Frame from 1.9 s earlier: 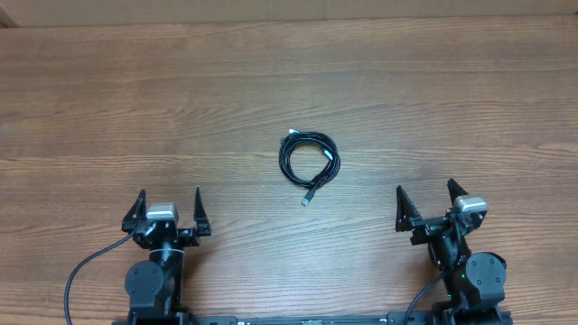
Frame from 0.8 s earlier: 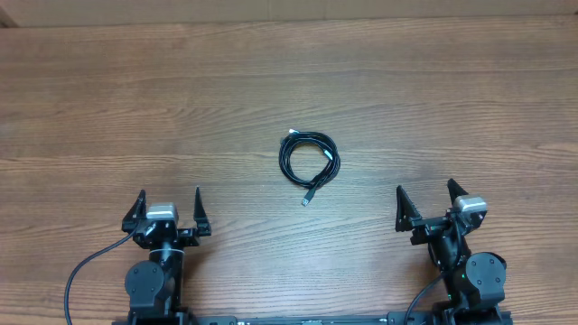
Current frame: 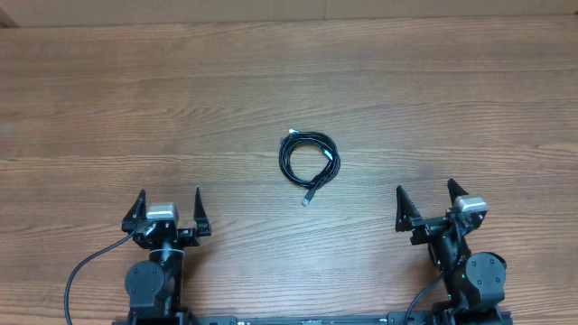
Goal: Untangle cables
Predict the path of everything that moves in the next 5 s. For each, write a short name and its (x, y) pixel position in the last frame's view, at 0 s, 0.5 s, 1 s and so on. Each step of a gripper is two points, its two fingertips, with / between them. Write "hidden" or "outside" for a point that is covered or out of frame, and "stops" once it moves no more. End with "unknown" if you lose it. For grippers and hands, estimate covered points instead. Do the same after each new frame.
robot's left gripper: (146, 192)/(196, 189) (149, 192)/(198, 190) (151, 198)/(199, 196) (143, 155)/(197, 157) (166, 111)/(215, 114) (192, 107)/(237, 106) (196, 91)/(240, 90) (212, 100)/(252, 95) (239, 114)/(273, 111) (263, 121)/(295, 118) (255, 128)/(291, 130)
robot's right gripper: (401, 187)/(446, 180) (401, 187)/(446, 180) (400, 188)/(446, 180) (411, 156)/(461, 152) (383, 119)/(427, 117) (384, 122)/(429, 119) (395, 119)/(443, 118) (397, 120)/(445, 120) (394, 124)/(441, 127) (392, 128)/(437, 133) (392, 125)/(437, 131)

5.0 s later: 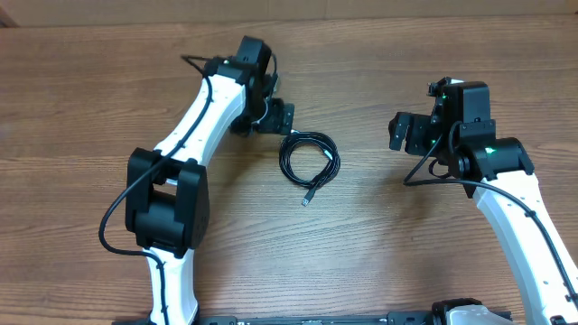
black cable bundle: (310, 162) (310, 162) (305, 161) (294, 146) (314, 105) (314, 84) (317, 79) (296, 71) (289, 64) (291, 65) (306, 78)
robot's left gripper: (255, 128)/(291, 130) (261, 129)/(292, 135) (268, 142)/(287, 146) (275, 134)/(275, 134) (299, 84)/(299, 84) (302, 64)/(302, 64) (305, 59)/(305, 59) (288, 54)/(288, 54) (280, 46)/(280, 46) (277, 53)/(277, 53) (306, 64)/(306, 64)
robot's right gripper: (392, 125)/(437, 131) (392, 129)/(437, 134) (392, 131)/(438, 136) (392, 131)/(437, 136) (367, 106)/(406, 107) (351, 94)/(385, 91) (331, 95)/(341, 92) (340, 90)/(340, 90) (323, 99)/(323, 99) (313, 88)/(313, 88) (315, 87)/(315, 87)

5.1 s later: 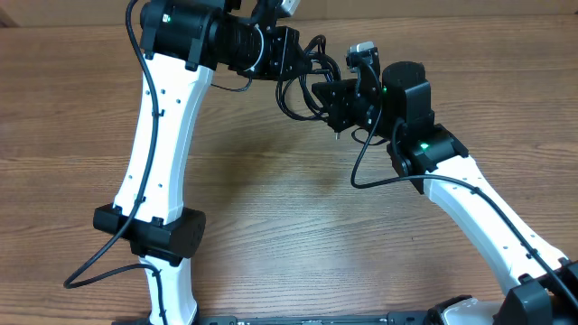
black cable bundle: (309, 80) (273, 126) (268, 126) (268, 126) (268, 125) (315, 87) (317, 135) (318, 143) (319, 143) (319, 143) (304, 130)
robot's left gripper: (308, 64)/(308, 64) (260, 59)/(306, 62) (216, 49)/(272, 54) (177, 56)/(240, 60) (168, 66)/(231, 71) (179, 65)/(238, 72) (184, 66)/(241, 74) (219, 68)/(270, 76) (277, 109)/(311, 121) (293, 124)/(310, 130) (284, 116)/(284, 116)
robot's right gripper: (315, 87)/(315, 87) (326, 78)/(360, 71) (293, 111)/(324, 107) (281, 144)/(303, 143) (288, 151)/(288, 151) (314, 84)/(314, 84) (300, 61)/(355, 50) (327, 65)/(385, 55) (338, 74)/(397, 65) (338, 77)/(398, 68) (327, 71)/(385, 62)

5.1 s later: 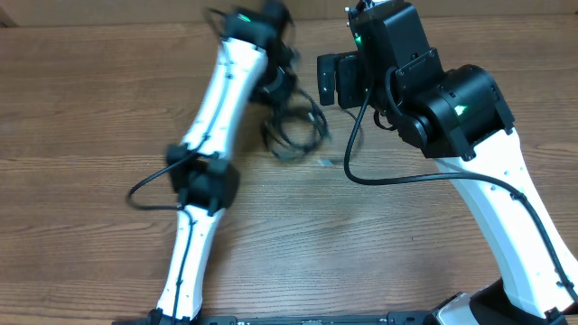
black cable bundle: (303, 128) (255, 85) (259, 80) (254, 83) (237, 102) (232, 106) (231, 106) (230, 108) (231, 108) (240, 114) (338, 76)
robot's left gripper: (276, 102)/(276, 102) (228, 33)/(229, 33) (256, 33)/(256, 33) (235, 64)/(236, 64) (204, 50)/(255, 50) (141, 28)/(207, 21) (142, 46)/(208, 39) (149, 49)/(213, 43) (152, 49)/(216, 44) (153, 50)/(217, 43) (143, 29)/(207, 20)
robot's right gripper: (323, 70)/(381, 60) (313, 73)/(369, 63) (309, 77)/(363, 63) (310, 74)/(363, 61) (300, 61)/(353, 48) (247, 87)/(286, 76) (211, 128)/(241, 115) (216, 122)/(247, 109) (213, 104)/(238, 90) (238, 129)/(238, 129) (345, 10)/(345, 10)

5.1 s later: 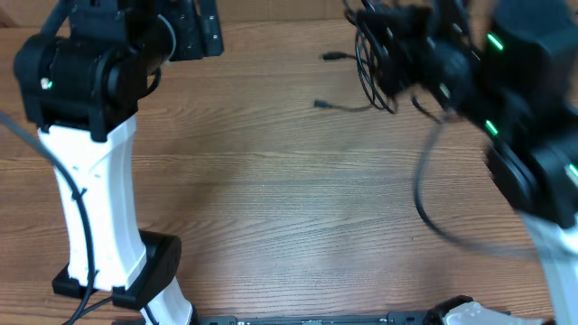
black cable bundle: (372, 61) (359, 124) (371, 125) (344, 136) (286, 101) (191, 86) (213, 97) (231, 107) (230, 110) (228, 114) (215, 121)
robot's left gripper: (156, 21)/(218, 16) (275, 50)/(301, 81) (325, 44)/(326, 85) (356, 69)/(356, 70) (186, 17)/(186, 17) (205, 17)/(205, 17) (214, 11)/(214, 11) (220, 13)/(221, 13) (209, 21)/(209, 21) (215, 25)/(215, 25) (207, 29)/(207, 29)
robot's right gripper: (366, 24)/(366, 24) (375, 63)/(375, 63) (382, 68)/(382, 68) (367, 85)/(367, 85) (449, 50)/(449, 50) (371, 60)/(393, 57) (313, 47)/(356, 54) (252, 52)/(282, 69) (227, 54)/(257, 69) (226, 64)/(250, 75) (245, 81)/(245, 81)

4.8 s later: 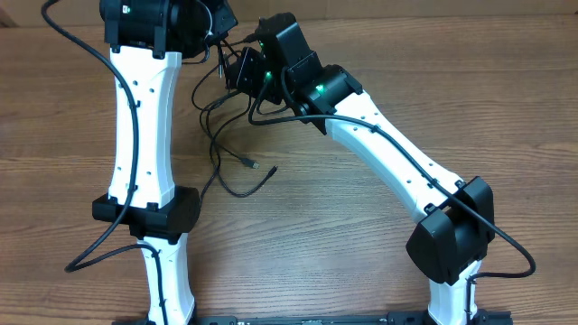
black cable bundle: (228, 116) (197, 130) (124, 129) (196, 118) (230, 122) (232, 124) (232, 123) (229, 119) (228, 118) (221, 120) (219, 123)
robot's left gripper: (219, 27)/(219, 27) (149, 31)/(150, 31) (81, 27)/(81, 26) outside (222, 7)/(222, 7) (227, 9)/(227, 9) (223, 12)/(223, 11) (210, 6)/(210, 6) (209, 7)/(209, 7) (209, 12)/(209, 12) (209, 14)/(209, 14)
robot's right gripper: (231, 72)/(231, 72) (351, 49)/(351, 49) (428, 42)/(428, 42) (305, 50)/(305, 50) (246, 69)/(272, 71) (236, 80)/(248, 82) (224, 84)/(246, 87) (264, 53)/(279, 69) (251, 62)/(256, 85) (230, 64)/(235, 81) (226, 68)/(233, 88)

